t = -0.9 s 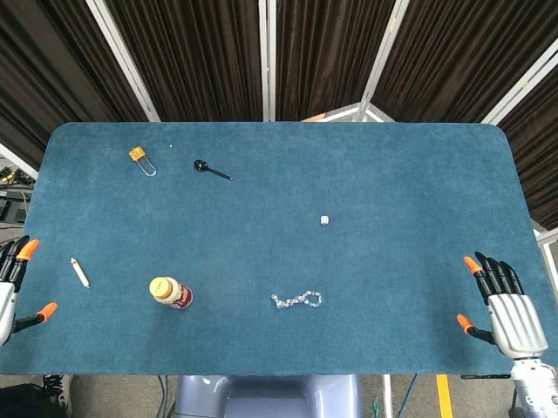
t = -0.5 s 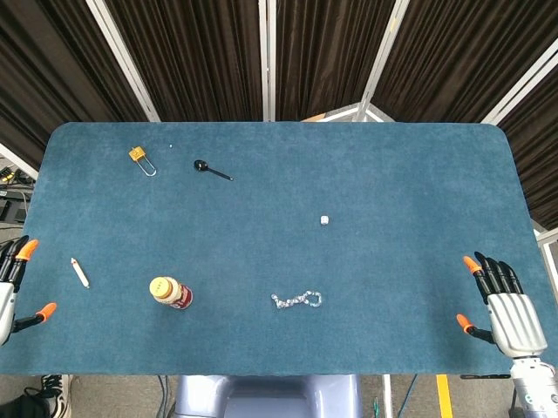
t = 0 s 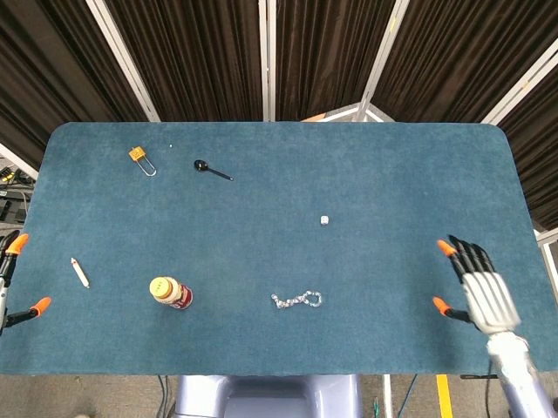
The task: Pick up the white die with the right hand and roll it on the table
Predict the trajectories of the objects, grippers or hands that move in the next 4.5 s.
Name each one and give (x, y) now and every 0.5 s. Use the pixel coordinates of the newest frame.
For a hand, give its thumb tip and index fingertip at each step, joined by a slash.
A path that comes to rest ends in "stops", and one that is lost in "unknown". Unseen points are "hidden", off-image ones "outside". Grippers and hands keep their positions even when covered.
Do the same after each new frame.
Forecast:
white die: (324, 220) (324, 220) (324, 220) (324, 220) (324, 220) (322, 220) (315, 217) (318, 227) (312, 237) (308, 240)
left robot hand: (50, 299)/(27, 234) (50, 293)/(28, 229) (51, 290)/(28, 226) (53, 288)/(31, 224) (55, 287)/(35, 225) (56, 287)/(36, 224) (56, 287)/(37, 224) (59, 287)/(40, 224) (61, 288)/(41, 224) (62, 290)/(45, 227)
right robot hand: (433, 298)/(438, 241) (373, 251)/(372, 219) (336, 234)/(334, 214) (324, 231)/(323, 212) (323, 228)/(322, 214) (321, 226)/(321, 216) (315, 221)/(314, 213) (322, 223)/(319, 207) (346, 233)/(342, 210) (396, 265)/(397, 224)

